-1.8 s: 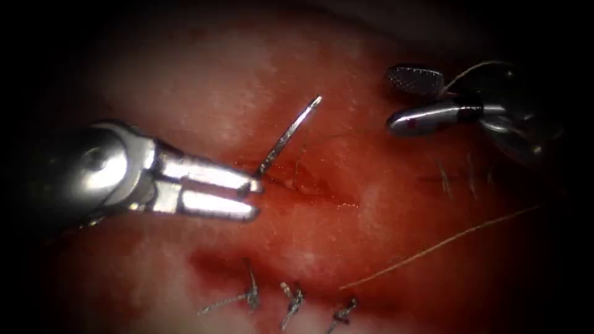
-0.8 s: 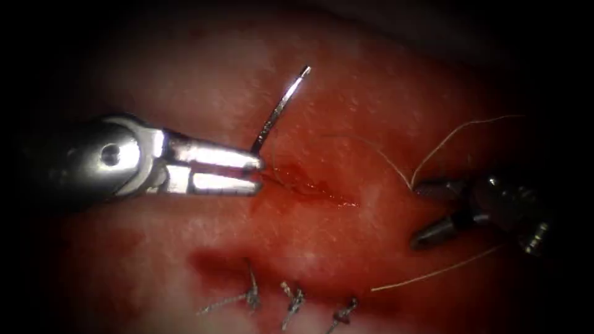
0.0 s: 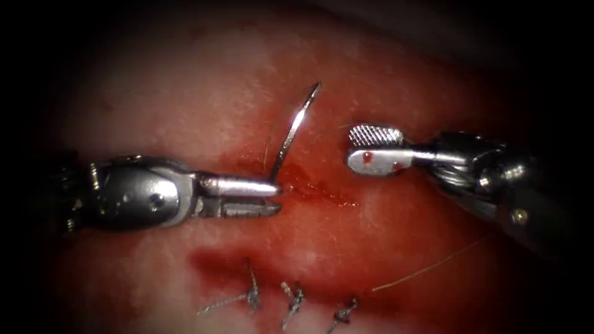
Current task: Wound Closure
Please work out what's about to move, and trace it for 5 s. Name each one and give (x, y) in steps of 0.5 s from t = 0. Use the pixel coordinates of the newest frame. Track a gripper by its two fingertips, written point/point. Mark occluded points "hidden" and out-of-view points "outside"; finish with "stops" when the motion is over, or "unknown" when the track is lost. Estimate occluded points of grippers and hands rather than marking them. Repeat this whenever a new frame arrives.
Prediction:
curved suture needle: (290, 142) (295, 148) (301, 154) (312, 158) (322, 160) (331, 172) (335, 178) (341, 178) (330, 158) (314, 150) (302, 160)
thin suture thread: (408, 172) (401, 171) (395, 170) (398, 171) (401, 171) (400, 173) (400, 173) (403, 173) (402, 170) (399, 169) (396, 171)
left gripper: (281, 190)/(280, 208) (289, 198)/(289, 216) (297, 208)/(296, 225) (300, 210)/(298, 239) (288, 177)/(283, 239) (282, 177)/(278, 199) (280, 178)/(276, 185) (278, 183)/(271, 189) (279, 187)/(270, 193) (279, 192)/(272, 199) (275, 198)/(270, 209)
right gripper: (350, 135)/(348, 161) (317, 133)/(314, 153) (289, 135)/(285, 147) (286, 139)/(285, 145) (305, 117)/(304, 128) (315, 124)/(314, 139) (321, 126)/(318, 144) (328, 124)/(326, 143) (319, 105)/(316, 122) (306, 99)/(302, 115) (293, 113)/(288, 130)

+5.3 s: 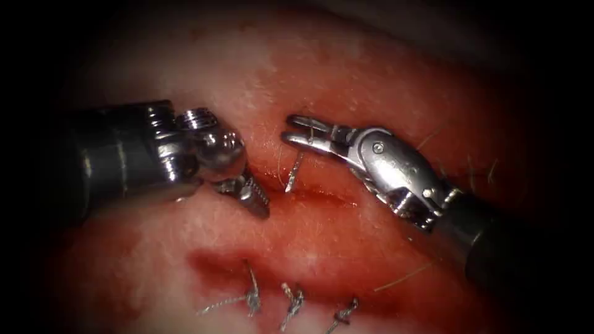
curved suture needle: (299, 162) (295, 168) (299, 173) (295, 180) (297, 180) (299, 181) (299, 185) (298, 189) (292, 191) (290, 189) (292, 185)
left gripper: (269, 200)/(265, 217) (266, 252)/(263, 269) (265, 253)/(261, 269) (263, 255)/(259, 271) (263, 255)/(259, 270) (263, 255)/(259, 270) (260, 256)/(257, 270) (256, 256)/(254, 271) (258, 251)/(254, 268) (260, 231)/(254, 256) (262, 201)/(254, 236)
right gripper: (287, 120)/(282, 136) (283, 125)/(278, 144) (285, 129)/(281, 145) (279, 138)/(275, 152) (280, 136)/(277, 150) (281, 143)/(278, 154) (279, 156)/(277, 164) (276, 170)/(275, 174) (280, 178)/(280, 183) (289, 166)/(287, 178) (302, 140)/(295, 164)

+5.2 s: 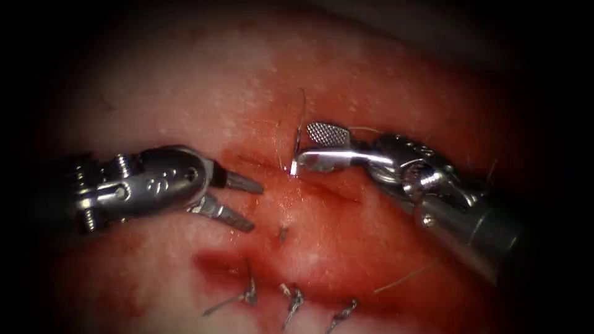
curved suture needle: (292, 183) (293, 184) (294, 184) (294, 185) (294, 186) (288, 189) (282, 197) (280, 209) (280, 194) (284, 162) (287, 130)
left gripper: (263, 189)/(253, 228) (282, 198)/(272, 239) (286, 203)/(274, 242) (292, 211)/(279, 250) (297, 222)/(288, 249) (297, 227)/(292, 243) (293, 220)/(290, 236) (291, 222)/(288, 236) (292, 207)/(289, 222) (295, 176)/(292, 192) (298, 145)/(295, 162)
right gripper: (307, 129)/(298, 159) (348, 124)/(341, 154) (352, 125)/(345, 155) (350, 127)/(343, 157) (346, 131)/(339, 161) (340, 153)/(332, 189) (314, 194)/(307, 236) (293, 209)/(286, 250) stops

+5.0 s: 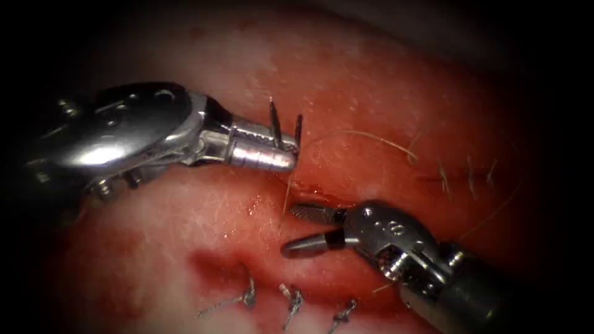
curved suture needle: (287, 130) (272, 101) (257, 73) (241, 58) (220, 67) (190, 63) (163, 47) (164, 48) (172, 53) stops
thin suture thread: (394, 163) (381, 153) (368, 143) (344, 141) (295, 151) (262, 149) (255, 137) (257, 137) (262, 137) (245, 170) (249, 162)
left gripper: (298, 145)/(295, 162) (277, 124)/(273, 145) (255, 103)/(252, 127) (233, 94)/(229, 120) (206, 107)/(203, 131) (172, 102)/(170, 125) (143, 81)/(141, 104) (143, 82)/(140, 105) (151, 89)/(149, 112) stops
right gripper: (291, 211)/(282, 250) (288, 205)/(277, 247) (285, 199)/(272, 245) (272, 212)/(260, 253) (245, 262)/(239, 283) (260, 263)/(255, 297) (299, 211)/(289, 276) (283, 206)/(274, 250) (267, 231)/(266, 240) (222, 299)/(220, 310) (221, 272)/(232, 330)

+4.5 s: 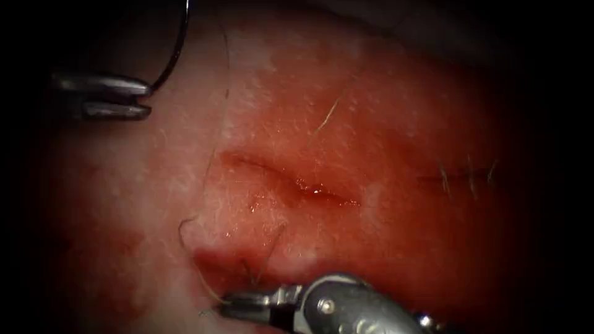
curved suture needle: (174, 53) (171, 50) hidden hidden (125, 40) (126, 41) (127, 42) (128, 42) (132, 45) (133, 54) (137, 93)
thin suture thread: (245, 170) (249, 162) (239, 133) (238, 135) (234, 139) (219, 150) (204, 160) (202, 162) (209, 154) (235, 134) (243, 124)
left gripper: (151, 89)/(149, 112) (148, 85)/(148, 109) outside outside (100, 61)/(100, 81) (102, 62)/(102, 82) (103, 63)/(103, 83) (105, 64)/(105, 85) (109, 66)/(109, 88) (110, 69)/(110, 89) outside
right gripper: (222, 299)/(220, 310) (221, 272)/(232, 330) (329, 213)/(331, 290) (299, 213)/(298, 254) (283, 212)/(281, 229) (330, 204)/(328, 244) (377, 196)/(375, 260) (381, 115)/(365, 161) (332, 102)/(316, 128) (338, 88)/(335, 99) (366, 83)/(355, 110)

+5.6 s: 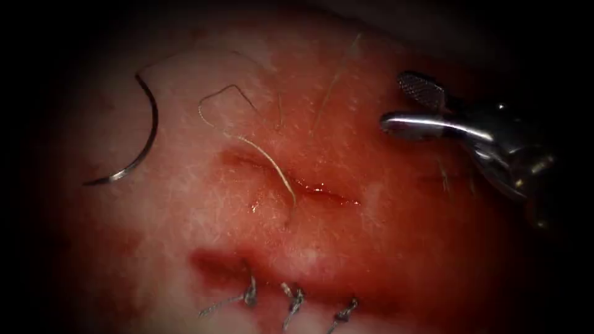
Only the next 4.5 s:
curved suture needle: (141, 140) (141, 140) (141, 140) (141, 140) (137, 136) (133, 133) (129, 129) (163, 131) (170, 134) hidden
thin suture thread: (253, 112) (253, 112) (253, 112) (253, 112) (256, 119) (260, 126) (263, 134) (278, 135) (278, 156) (277, 176)
left gripper: outside (148, 60)/(147, 98) (176, 45)/(182, 82) (211, 30)/(215, 67) (209, 33)/(212, 63) (208, 37)/(209, 59) (207, 41)/(206, 56) (249, 66)/(248, 79) (225, 130)/(224, 143) (184, 183)/(184, 196)
right gripper: (399, 78)/(381, 123) (391, 87)/(374, 132) (380, 96)/(361, 141) (378, 97)/(359, 145) (345, 114)/(332, 149) (313, 130)/(305, 154) (280, 147)/(278, 159) (200, 167)/(198, 179) (190, 142)/(188, 154) (203, 113)/(200, 125)

